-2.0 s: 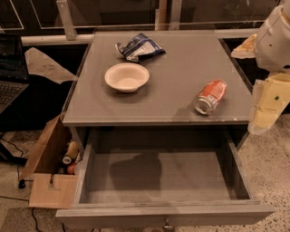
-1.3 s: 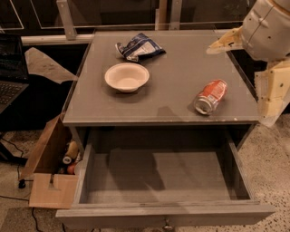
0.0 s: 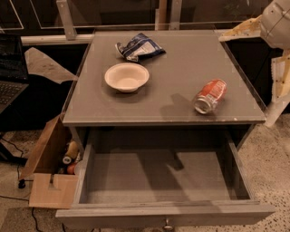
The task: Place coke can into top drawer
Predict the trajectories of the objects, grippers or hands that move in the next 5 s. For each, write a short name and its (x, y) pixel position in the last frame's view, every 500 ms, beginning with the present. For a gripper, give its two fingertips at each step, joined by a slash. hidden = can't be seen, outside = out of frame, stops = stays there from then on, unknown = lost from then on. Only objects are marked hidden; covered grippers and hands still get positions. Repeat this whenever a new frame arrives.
robot gripper: (219, 39)/(275, 101) (222, 41)/(275, 99) (211, 48)/(261, 102) (192, 55)/(240, 104) (184, 64)/(233, 109) (183, 71)/(231, 115) (183, 74)/(228, 118) (186, 82)/(219, 114) (189, 90)/(210, 111) (191, 90)/(208, 110) (191, 89)/(207, 109)

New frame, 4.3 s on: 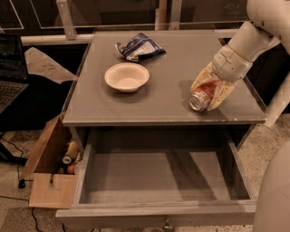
red coke can: (206, 94) (206, 94) (206, 93) (212, 97) (208, 97) (203, 96) (202, 97) (209, 110) (217, 125) (221, 137) (215, 140)
robot gripper: (191, 90)/(208, 110) (191, 90)/(207, 110) (192, 89)/(207, 109) (197, 87)/(209, 113) (196, 86)/(203, 114) (192, 83)/(198, 112) (192, 82)/(196, 113) (197, 94)/(199, 127) (205, 107)/(207, 142) (210, 119)/(212, 154) (205, 124)/(208, 156)

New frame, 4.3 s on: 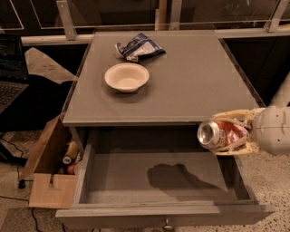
red coke can: (223, 135) (217, 139) (212, 142) (209, 146) (212, 149) (214, 152) (213, 154) (210, 156) (204, 159) (199, 163) (199, 163)
robot gripper: (212, 117)/(214, 153) (206, 122)/(209, 156) (201, 128)/(204, 158) (199, 132)/(202, 161) (204, 135)/(204, 164) (207, 139)/(204, 167) (206, 141)/(203, 169) (203, 143)/(200, 170) (197, 147)/(195, 173) (193, 150)/(191, 176) (193, 150)/(191, 176)

